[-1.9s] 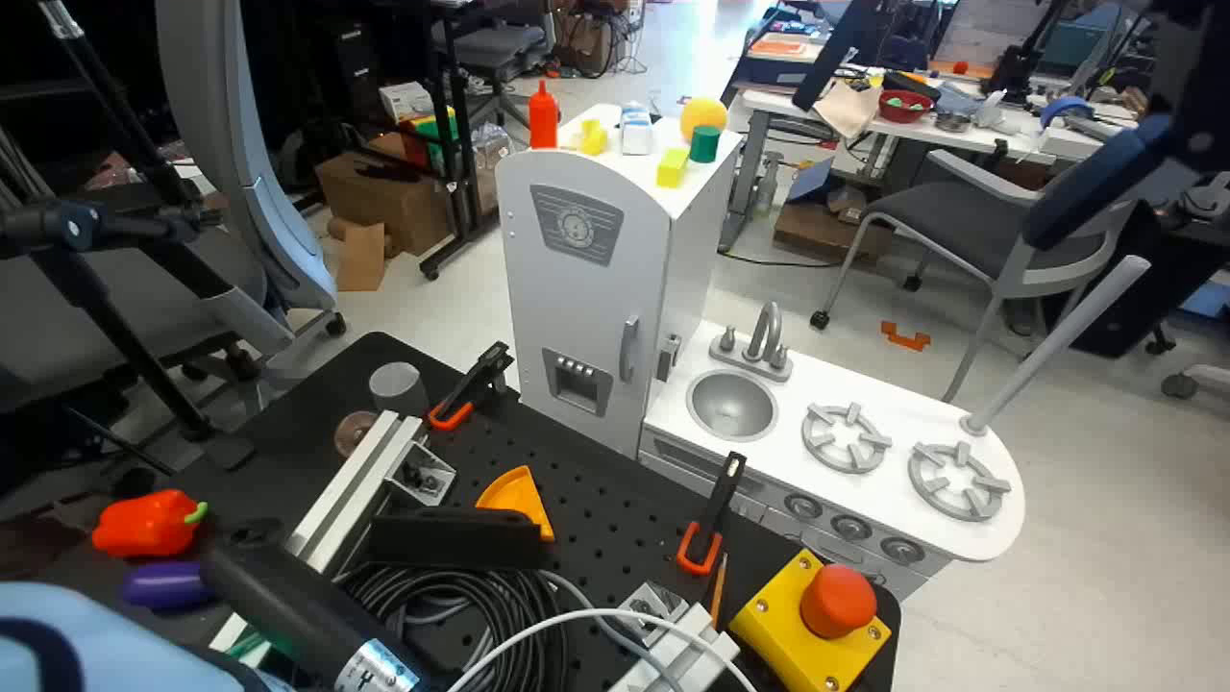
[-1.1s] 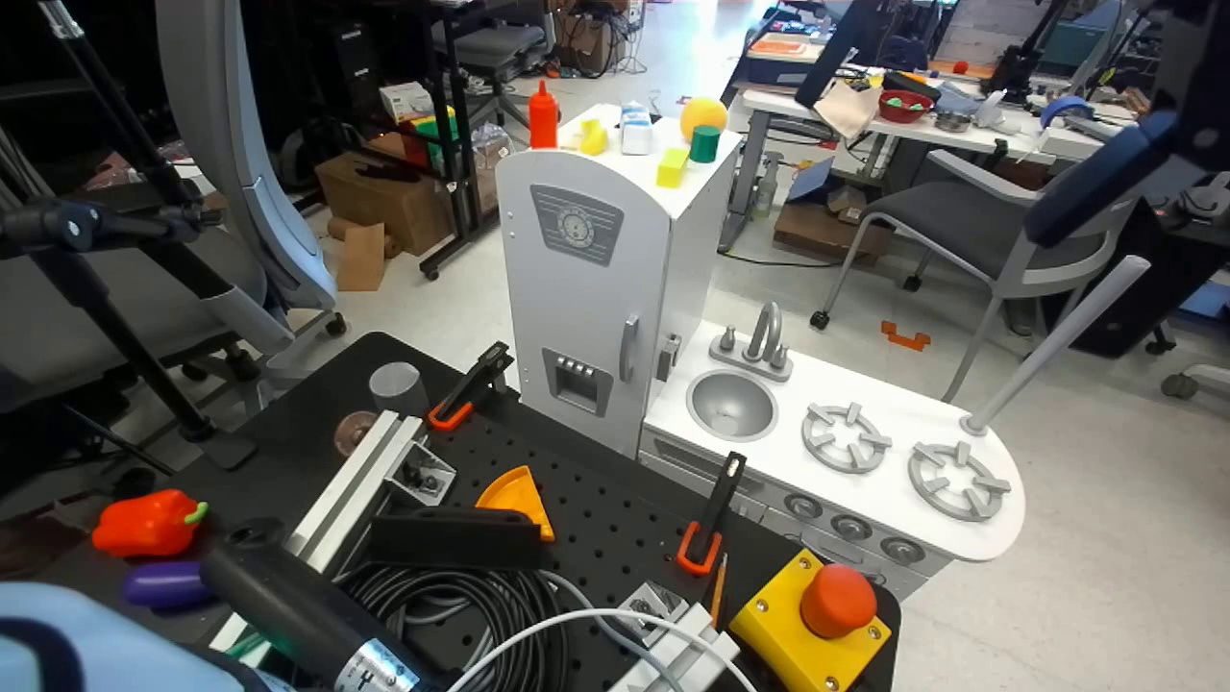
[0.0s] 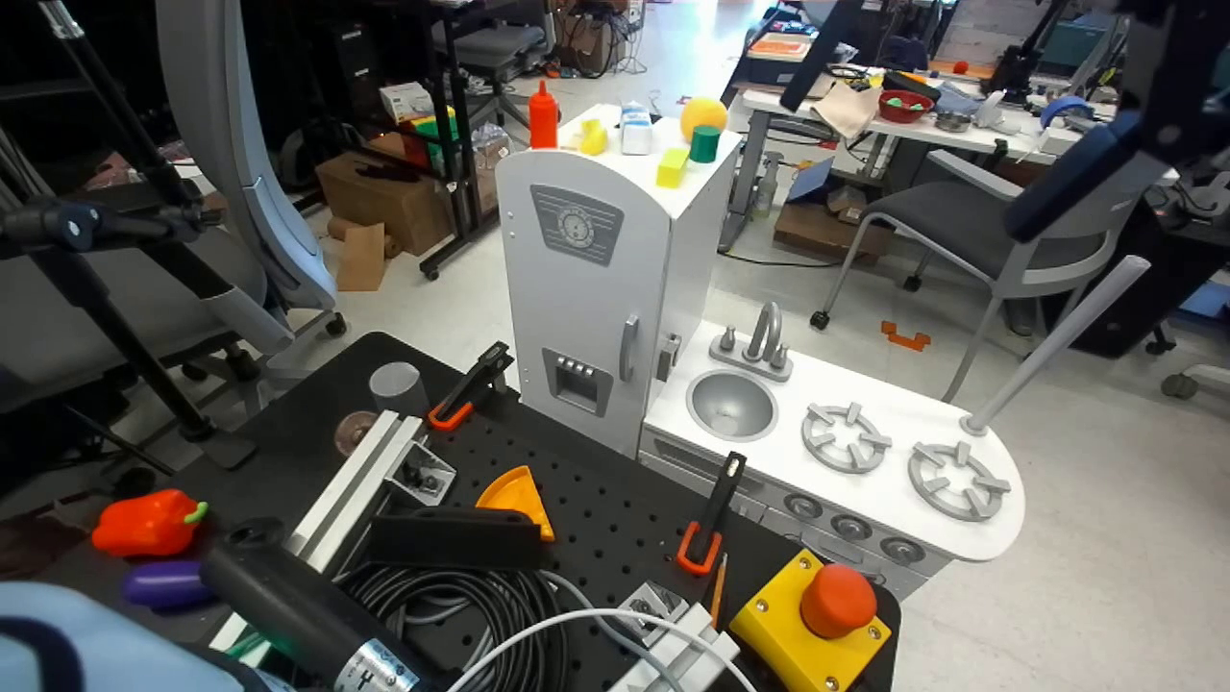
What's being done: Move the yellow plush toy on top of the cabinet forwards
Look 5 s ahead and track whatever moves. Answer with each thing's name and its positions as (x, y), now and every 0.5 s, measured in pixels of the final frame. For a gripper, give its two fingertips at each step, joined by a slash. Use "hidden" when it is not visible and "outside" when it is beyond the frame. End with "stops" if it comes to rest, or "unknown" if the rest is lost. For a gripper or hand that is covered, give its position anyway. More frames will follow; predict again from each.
gripper: (987, 216)/(795, 109) (862, 118)/(741, 43) (803, 106)/(726, 51) (778, 85)/(723, 38) (751, 104)/(711, 57) (715, 114)/(681, 66) (717, 135)/(684, 88) (709, 130)/(676, 84) (712, 124)/(673, 82) (724, 128)/(681, 92) (721, 137)/(678, 103)

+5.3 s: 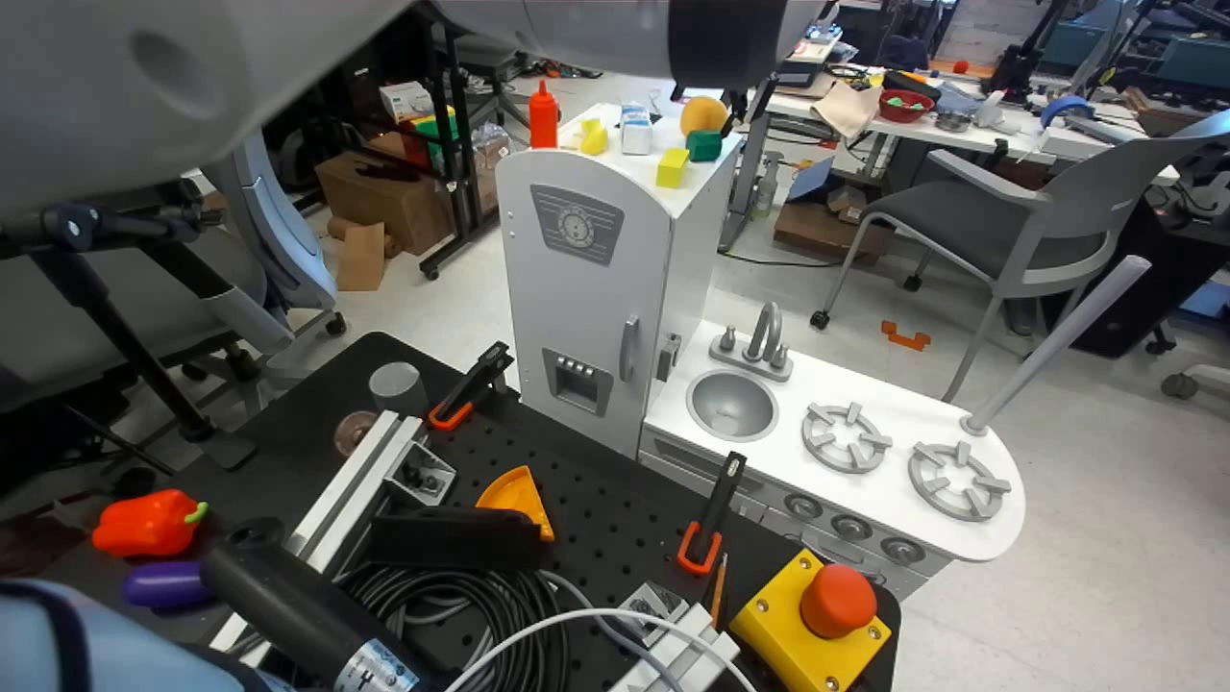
yellow plush toy: (703, 121) (706, 121) (710, 120) (708, 101) (703, 71) (678, 79) (655, 100) (644, 114) (635, 126) (627, 138) (635, 152)
gripper: (719, 138)/(676, 104) (725, 140)/(681, 109) (711, 141)/(689, 126) (713, 121)/(706, 117) (711, 75)/(703, 71) (678, 92)/(669, 87) (660, 109)/(649, 102) (638, 142)/(628, 134) (616, 147)/(605, 140) (631, 146)/(621, 142) (654, 168)/(620, 155)

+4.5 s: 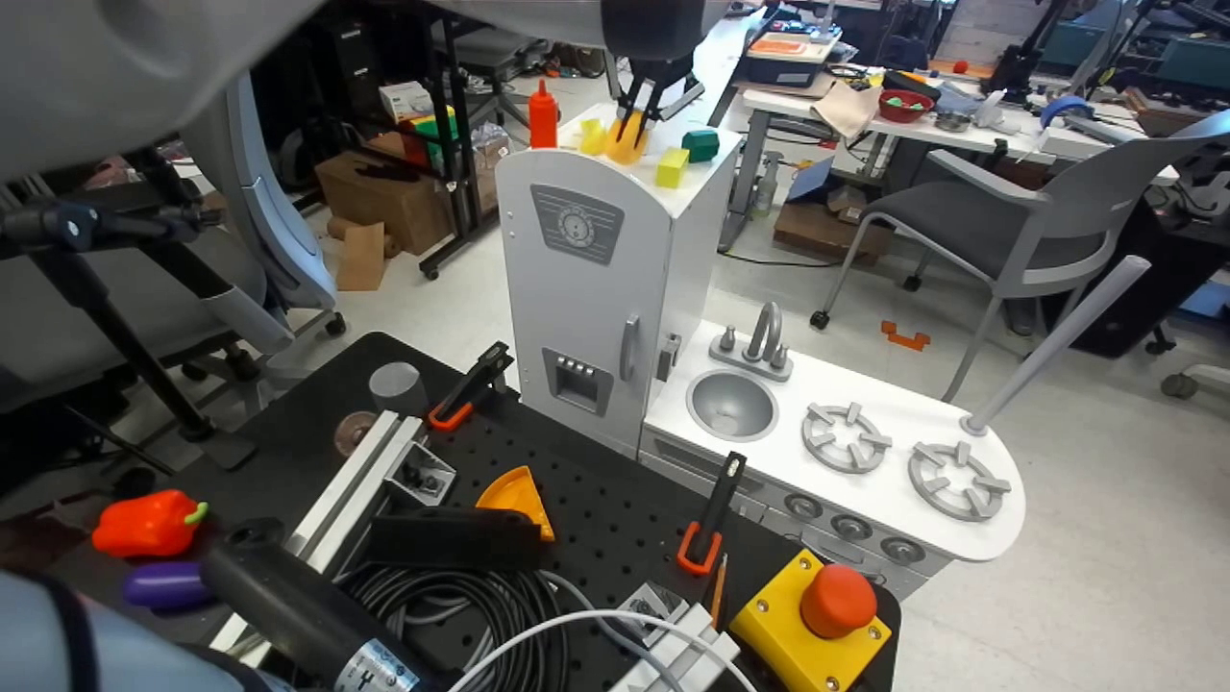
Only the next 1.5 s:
gripper: (632, 148)/(622, 143) (656, 168)/(620, 154) (687, 149)/(624, 129) (709, 103)/(645, 88)

